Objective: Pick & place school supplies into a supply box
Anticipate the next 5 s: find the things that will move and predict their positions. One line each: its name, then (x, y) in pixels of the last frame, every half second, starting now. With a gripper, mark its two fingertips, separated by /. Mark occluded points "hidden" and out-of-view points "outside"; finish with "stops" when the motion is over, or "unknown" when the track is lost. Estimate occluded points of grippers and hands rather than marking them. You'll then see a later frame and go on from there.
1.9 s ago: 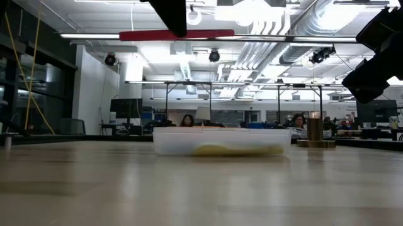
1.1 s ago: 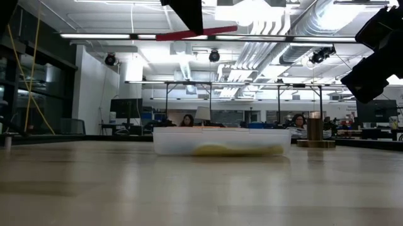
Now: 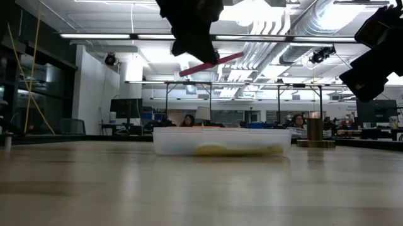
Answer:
red marker pen: (212, 64) (225, 48) (215, 19) (209, 1) hidden hidden hidden hidden (226, 14) (224, 37) (222, 59)
robot's left gripper: (213, 65)/(215, 63) (228, 49)/(229, 45) (237, 5)/outside outside outside outside outside outside (229, 24)/(229, 19) (229, 31)/(229, 26) (227, 60)/(228, 54)
robot's right gripper: (351, 67)/(343, 76) (345, 70)/(339, 78) (345, 71)/(338, 79) (345, 71)/(338, 80) (344, 72)/(338, 80) (344, 72)/(338, 80) (344, 74)/(338, 82) (341, 74)/(336, 82) stops

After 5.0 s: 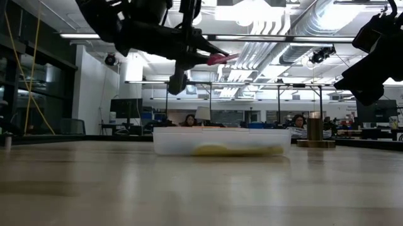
red marker pen: (222, 59) (210, 65) (193, 67) (202, 78) (212, 88) (217, 108) hidden hidden hidden hidden hidden
robot's left gripper: (227, 60)/(228, 54) (216, 66)/(217, 62) (196, 68)/(197, 66) (195, 90)/(195, 88) (212, 89)/(213, 88) (220, 109)/(220, 109) (217, 121)/(217, 121) (217, 134)/(218, 134) (217, 136)/(218, 137) (218, 136)/(220, 137) (215, 125)/(218, 125)

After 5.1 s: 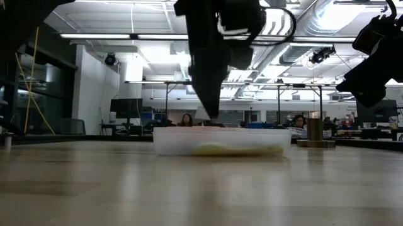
robot's left gripper: (214, 118)/(216, 117) (208, 86)/(211, 84) (198, 60)/(201, 57) (184, 4)/outside outside outside outside (114, 7)/outside (108, 32)/(98, 11) (100, 48)/(89, 28) (88, 68)/(76, 50)
robot's right gripper: (345, 80)/(339, 87) (344, 75)/(338, 83) (343, 74)/(338, 82) (346, 68)/(340, 77) (350, 48)/(341, 58) (349, 48)/(340, 59) (345, 47)/(337, 57) (345, 39)/(337, 50) (344, 32)/(336, 43) (344, 29)/(336, 40) (339, 29)/(332, 40)

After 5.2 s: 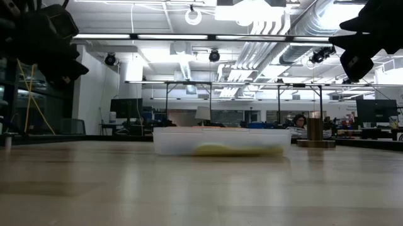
robot's left gripper: (87, 71)/(76, 54) (86, 71)/(75, 55) (93, 67)/(84, 51) (96, 64)/(87, 48) (108, 64)/(101, 48) (108, 58)/(100, 42) (103, 67)/(96, 53) (94, 49)/(85, 34) (98, 51)/(89, 37) stops
robot's right gripper: (339, 28)/(332, 38) (336, 26)/(329, 36) (333, 28)/(326, 37) (324, 34)/(318, 43) (328, 33)/(321, 42) (331, 33)/(324, 42) (332, 33)/(325, 41) (333, 30)/(325, 39) (329, 39)/(321, 47) stops

